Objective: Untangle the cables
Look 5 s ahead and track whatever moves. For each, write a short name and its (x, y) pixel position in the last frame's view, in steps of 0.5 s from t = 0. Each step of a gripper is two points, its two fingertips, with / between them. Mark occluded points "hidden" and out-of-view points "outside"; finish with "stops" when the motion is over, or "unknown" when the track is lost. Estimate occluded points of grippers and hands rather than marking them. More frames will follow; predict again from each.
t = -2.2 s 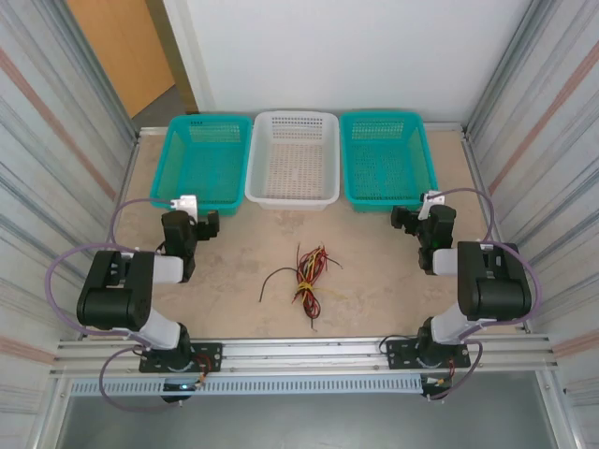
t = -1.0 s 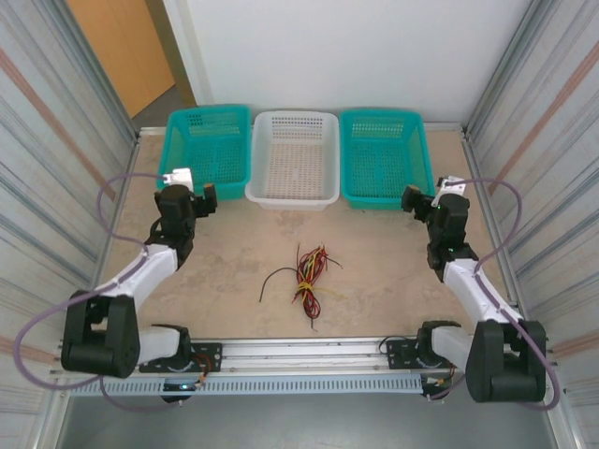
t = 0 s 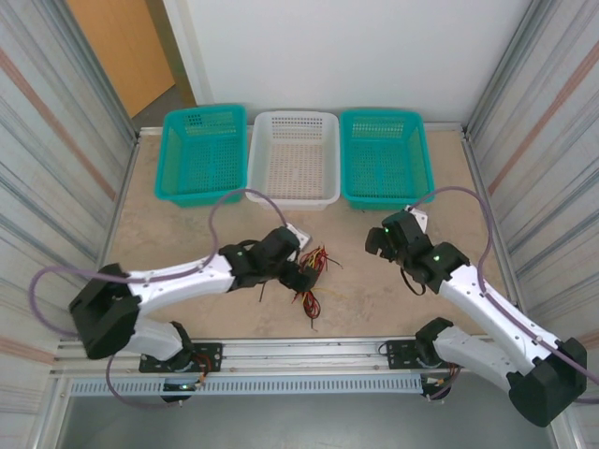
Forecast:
yellow cable: (306, 285) (306, 285) (298, 263) (291, 241) (284, 223) (279, 219) (276, 216) (280, 212) (284, 200) (280, 180) (269, 172)
yellow cable: (309, 268) (309, 268) (298, 245) (287, 222) (277, 202) (272, 197) (269, 194) (269, 191) (269, 182) (259, 162) (245, 154)
red cables: (310, 278) (310, 278) (301, 257) (292, 236) (284, 219) (280, 215) (277, 213) (279, 208) (282, 197) (277, 177) (264, 169)
black cables: (305, 282) (305, 282) (298, 261) (290, 239) (284, 222) (280, 218) (277, 215) (280, 211) (284, 200) (279, 181) (266, 172)
robot's left gripper: (285, 256)/(312, 274) (300, 251)/(323, 268) (304, 257)/(324, 270) (315, 262)/(319, 264) (278, 187)/(282, 186) (272, 184)/(276, 183) (272, 185)/(276, 184) (270, 187)/(273, 186) (270, 172)/(271, 171) (259, 152)/(259, 151) (246, 141)/(245, 140)
robot's right gripper: (376, 238)/(409, 247) (379, 239)/(410, 249) (372, 242)/(401, 250) (371, 238)/(400, 245) (330, 213)/(354, 212) (304, 204)/(316, 202) (298, 199)/(309, 198) (300, 196)/(300, 196) (323, 170)/(323, 170) (305, 182)/(306, 182) (284, 204)/(285, 205)

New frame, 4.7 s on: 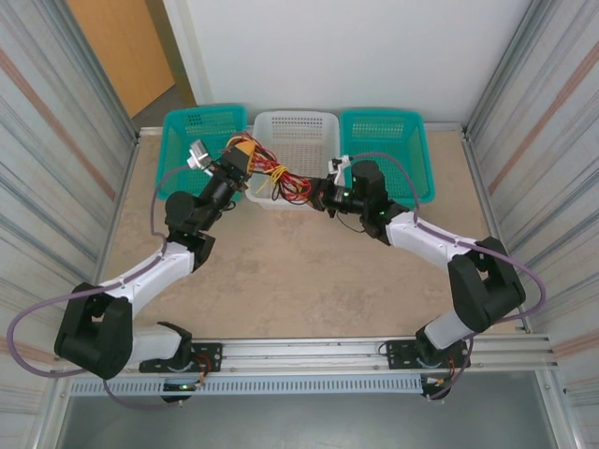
yellow cable: (276, 173) (265, 171) (235, 180) (247, 183) (260, 187) (272, 191) (280, 175) (276, 164) (262, 159) (255, 163) (251, 160)
yellow cable: (254, 155) (240, 153) (204, 162) (218, 169) (231, 176) (245, 183) (253, 162) (248, 144) (231, 135) (220, 132) (214, 136)
red cables: (273, 170) (257, 167) (224, 171) (236, 179) (249, 187) (261, 195) (273, 177) (269, 160) (252, 152) (240, 148) (234, 148)
black cables: (274, 174) (260, 170) (227, 175) (238, 183) (249, 192) (259, 200) (274, 181) (270, 165) (252, 156) (240, 152) (233, 152)
robot's left gripper: (254, 146)/(253, 145) (239, 143)/(238, 142) (200, 154)/(201, 152) (194, 178)/(195, 176) (216, 180)/(219, 179) (245, 176)/(247, 176) (258, 157)/(258, 156) (250, 133)/(249, 133) (230, 123)/(230, 123) (211, 120)/(212, 119) (212, 126)/(214, 125)
robot's right gripper: (296, 190)/(296, 190) (277, 212)/(278, 212) (264, 216)/(265, 216) (266, 217)/(266, 217) (267, 189)/(267, 189) (307, 143)/(307, 143) (328, 140)/(328, 140) (303, 180)/(303, 180) (271, 209)/(271, 209) (272, 221)/(272, 221) (277, 209)/(277, 209)

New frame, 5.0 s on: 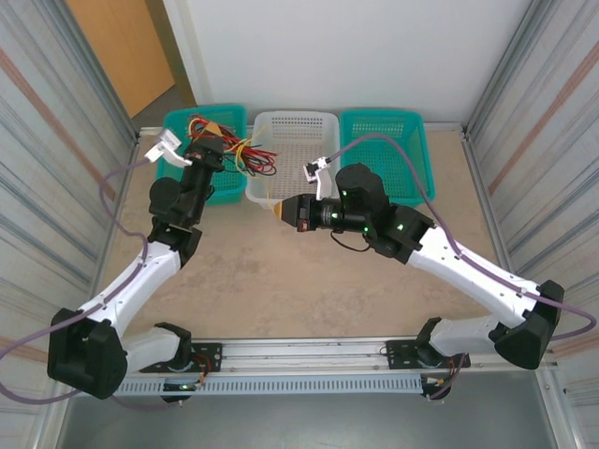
yellow cable: (251, 160) (255, 172) (276, 175) (295, 175) (312, 175) (328, 175) (360, 158) (392, 141) (390, 141) (367, 153) (343, 165)
yellow cable: (214, 136) (212, 156) (226, 169) (224, 176) (219, 180) (213, 183) (205, 190) (197, 196) (210, 208) (238, 223) (266, 239)
red cables: (234, 148) (230, 164) (246, 174) (245, 177) (241, 178) (236, 179) (228, 187) (220, 195) (233, 209) (259, 226) (285, 243)
black cables: (233, 152) (229, 170) (244, 181) (245, 185) (241, 186) (237, 188) (232, 198) (227, 208) (238, 221) (262, 236) (285, 251)
robot's left gripper: (211, 126)/(213, 125) (208, 146)/(210, 145) (222, 158)/(224, 157) (221, 166)/(222, 166) (213, 170)/(214, 169) (210, 176)/(211, 175) (203, 184)/(204, 183) (193, 188)/(194, 187) (203, 194)/(205, 192) (274, 225)/(277, 224) (264, 221)/(284, 213)
robot's right gripper: (277, 208)/(277, 208) (307, 183)/(307, 183) (351, 160)/(351, 161) (383, 145)/(383, 145) (403, 152)/(404, 153) (430, 155)/(430, 156) (449, 151)/(449, 152) (485, 137)/(485, 138) (503, 132)/(503, 132) (448, 130)/(448, 131) (420, 132)/(421, 132)

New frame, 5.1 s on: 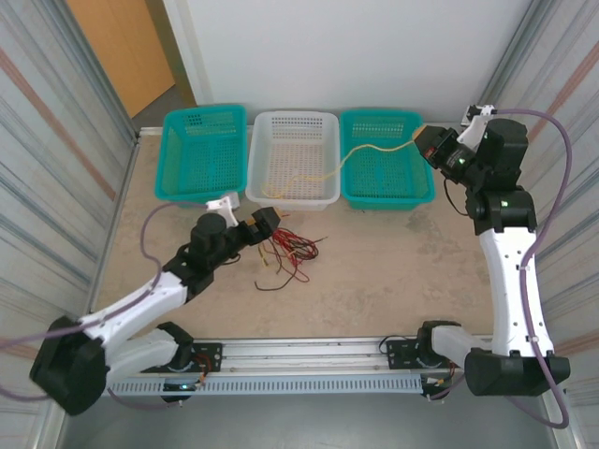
yellow cable: (339, 167) (316, 181) (297, 187) (270, 176) (232, 140) (213, 141) (214, 150) stops
yellow cable: (271, 242) (271, 253) stops
robot's left gripper: (258, 220)/(278, 212) (236, 199)/(255, 197) (280, 175)/(294, 188) (281, 212)/(285, 215) (248, 175)/(249, 175) (211, 136)/(213, 136) (191, 161)/(217, 160) (219, 197)/(239, 196) (233, 265)/(248, 262) (219, 262)/(226, 258) (231, 254)/(240, 249)
robot's right gripper: (418, 132)/(418, 132) (398, 132)/(399, 132) (343, 135)/(343, 135) (345, 132)/(346, 132) (363, 139)/(378, 149) (335, 190)/(349, 198) (331, 191)/(345, 198) (310, 217)/(340, 220) (287, 247)/(308, 245) (282, 251)/(287, 251) (282, 248)/(286, 248)

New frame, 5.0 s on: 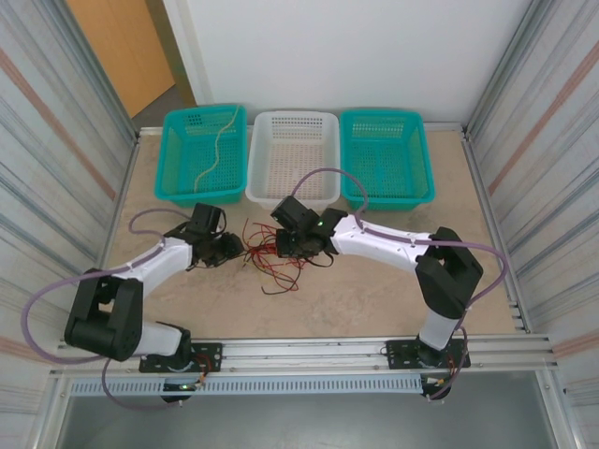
yellow cable: (271, 255) (271, 255) (275, 247) (276, 239) (284, 236) (287, 237) (290, 239) (292, 239) (293, 243) (292, 260) (289, 259)
red cables: (282, 254) (282, 254) (288, 245) (283, 237) (288, 233) (294, 240) (298, 243) (301, 243) (302, 243) (299, 257) (299, 258)
black cables: (280, 256) (280, 256) (284, 255) (284, 252) (288, 257) (291, 260) (292, 262) (295, 261) stops
robot's left gripper: (230, 254)/(240, 249) (241, 247)/(242, 247) (262, 222)/(263, 222) (268, 210)/(268, 210) (271, 209)/(271, 209) (276, 210)/(277, 210) (277, 216)/(278, 216) (280, 214)/(280, 214) (280, 210)/(280, 210) (266, 211)/(276, 210) (233, 266)/(245, 263)
robot's right gripper: (282, 248)/(286, 248) (290, 246)/(295, 245) (274, 237)/(293, 235) (289, 243)/(308, 242) (311, 229)/(331, 228) (292, 218)/(313, 215) (286, 216)/(301, 214) (283, 214)/(301, 209) (294, 205)/(294, 205) (294, 207)/(296, 206) (294, 231)/(303, 230)

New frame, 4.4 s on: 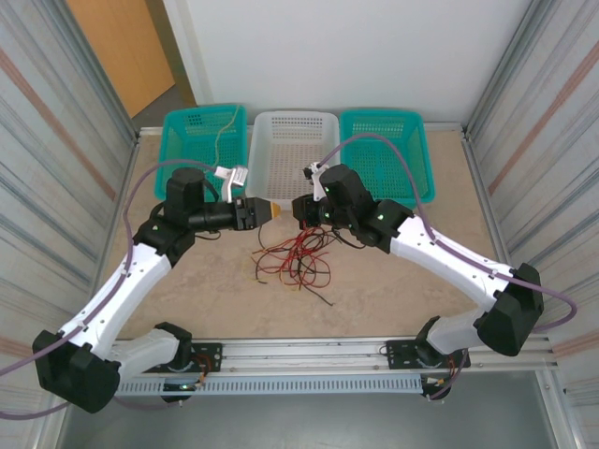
yellow cable: (292, 260) (290, 259) (288, 259) (279, 231) (290, 224) (297, 220) (299, 220) (300, 221) (302, 221) (300, 206) (256, 160)
red cables: (299, 256) (299, 257) (299, 258) (298, 247) (304, 239) (309, 237) (312, 243) (315, 249) (318, 245) (315, 256) (319, 250)
black cables: (299, 257) (297, 258) (296, 258) (293, 254) (292, 249) (293, 247) (294, 249) (295, 251) (294, 251) (292, 252) (291, 240)
robot's left gripper: (270, 211)/(279, 211) (234, 253)/(246, 250) (246, 262)/(247, 262) (257, 213)/(257, 213) (277, 204)/(277, 204) (277, 197)/(278, 197) (280, 196)/(281, 196) (283, 198)/(284, 199) (285, 197)/(285, 197) (277, 182)/(277, 182) (206, 135)/(206, 135)
robot's right gripper: (294, 205)/(294, 204) (294, 229)/(304, 228) (292, 234)/(301, 233) (286, 235)/(304, 233) (290, 232)/(305, 232) (317, 226)/(332, 227) (312, 200)/(327, 200) (309, 200)/(324, 199) (309, 216)/(316, 217) (328, 230)/(329, 231) (346, 248)/(347, 249)

